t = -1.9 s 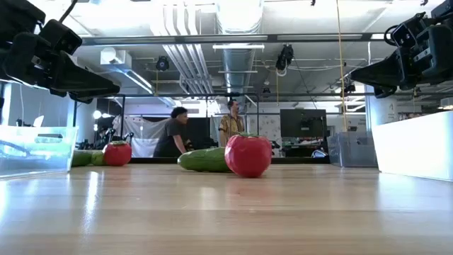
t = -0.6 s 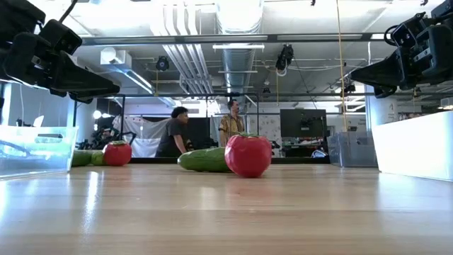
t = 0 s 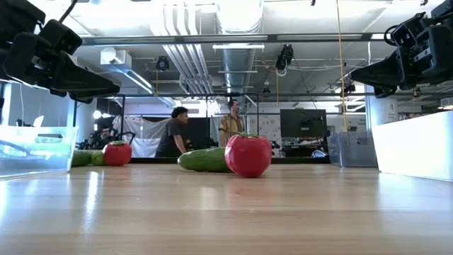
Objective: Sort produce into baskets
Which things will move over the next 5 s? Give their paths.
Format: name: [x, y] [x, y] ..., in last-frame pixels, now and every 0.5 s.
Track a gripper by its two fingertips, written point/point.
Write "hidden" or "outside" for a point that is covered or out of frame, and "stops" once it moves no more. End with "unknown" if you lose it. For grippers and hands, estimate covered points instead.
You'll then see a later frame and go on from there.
green cucumber: [80, 158] [80, 158] [80, 158] [80, 158] [80, 158] [80, 158] [82, 147] [87, 130] [91, 113] [73, 120] [55, 127]
robot's left gripper: [118, 89]/[111, 85] [121, 90]/[116, 88] [127, 52]/[126, 43] [132, 63]/[136, 55] [88, 115]/[104, 115] [65, 137]/[83, 142] [60, 160]/[79, 165] [69, 159]/[83, 163] [84, 118]/[96, 118] [59, 98]/[73, 94] [11, 108]/[27, 110]

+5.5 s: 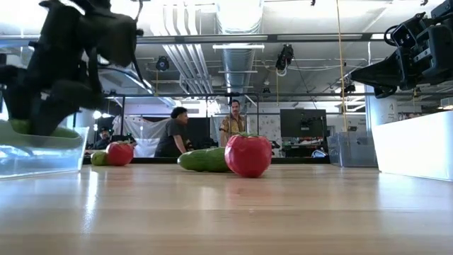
green cucumber: [37, 134] [37, 159] [47, 159] stops
green cucumber: [214, 160] [214, 160] [214, 160] [214, 160] [214, 160] [198, 157] [106, 85] [48, 109] [32, 129] [32, 147] [30, 158]
red tomato: [248, 155] [248, 155] [248, 155] [248, 155] [248, 155] [246, 155] [233, 155] [245, 154] [241, 154] stops
clear plastic basket: [38, 151] [47, 149] stops
robot's left gripper: [18, 141]/[32, 147] [24, 149]/[44, 155] [130, 101]/[146, 96] [201, 126]/[203, 124] [208, 167]/[207, 167] [193, 169]/[192, 168] [89, 94]/[95, 96] outside/[7, 112] [3, 134]/[20, 142] [10, 132]/[31, 143] [153, 88]/[167, 86]

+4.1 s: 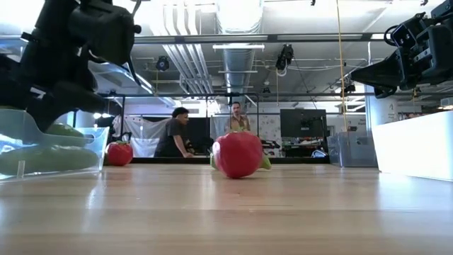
green cucumber: [34, 132] [31, 151] [30, 158] stops
light green cucumber: [240, 159] [240, 159] [240, 159] [240, 159] [240, 159] [240, 159] [240, 159] [238, 159] [227, 157] [112, 115] [31, 101]
robot's left gripper: [5, 135]/[23, 143] [18, 124]/[37, 135] [177, 86]/[189, 83] [214, 120]/[219, 125] [234, 118]/[235, 124] [236, 134]/[239, 134] [239, 148]/[241, 149] [238, 158]/[241, 160] [222, 161]/[225, 162] [129, 94]/[137, 92] [8, 114]/[33, 117]

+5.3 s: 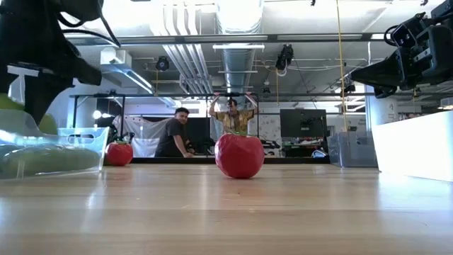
light green cucumber: [13, 118] [18, 141] stops
light green cucumber: [103, 158] [103, 158] [103, 158] [103, 158] [103, 158] [103, 158] [103, 158] [103, 146] [106, 117] [91, 98] [51, 95]
robot's left gripper: outside/[28, 127] [5, 118]/[36, 125] [97, 70]/[117, 71] [115, 100]/[131, 102] [114, 122]/[129, 124] [113, 141]/[127, 144] [105, 154]/[119, 158] [103, 159]/[115, 163] [105, 135]/[113, 138] [97, 91]/[107, 92] [9, 76]/[27, 79]

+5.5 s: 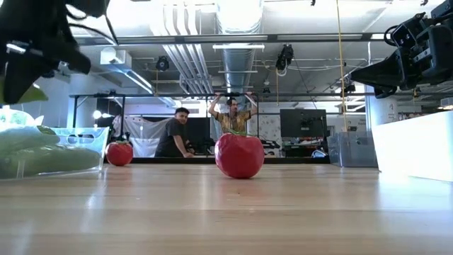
light green cucumber: [11, 91] [16, 113] [22, 125] stops
robot's left gripper: outside/[2, 101] outside/[15, 126] [2, 118]/[28, 128] [22, 90]/[47, 96] [91, 61]/[111, 59] [186, 51]/[197, 43] [230, 32]/[236, 18] [212, 44]/[215, 30] [185, 27]/[184, 14] [183, 42]/[181, 30] [180, 30]/[178, 18]
robot's right gripper: [356, 83]/[356, 84] [356, 83]/[356, 84] [356, 83]/[356, 84] [356, 83]/[356, 83] [356, 83]/[356, 83] [356, 84]/[356, 84] [358, 89]/[358, 89] [352, 32]/[352, 32] [314, 59]/[314, 59] [255, 110]/[258, 115] [229, 132]/[237, 138]

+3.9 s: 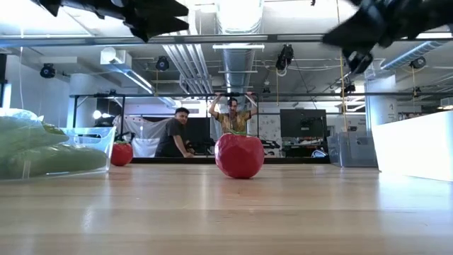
red tomato: [239, 155] [239, 155] [239, 155] [250, 152] [305, 135] [359, 119] [403, 106] hidden hidden hidden hidden
white plastic basket: [419, 147] [419, 147] [419, 147] [419, 147] [419, 147] [419, 147] [418, 147] [414, 147] [409, 147] stops
robot's left gripper: [189, 24]/[188, 12] [183, 43]/[181, 31] [181, 29]/[178, 16] [180, 32]/[178, 20] [181, 33]/[179, 21] [180, 32]/[177, 19] [180, 38]/[179, 24] [178, 33]/[174, 18] [177, 31]/[174, 16] [177, 30]/[174, 14] [181, 13]/outside
robot's right gripper: [322, 43]/[322, 43] [262, 97]/[263, 103] [228, 128]/[237, 132] [223, 160]/[232, 159] [225, 156]/[233, 156] [341, 80]/[348, 88] [396, 117]/[413, 118] [400, 157]/[419, 153] [387, 157]/[408, 152] [396, 105]/[411, 106] outside

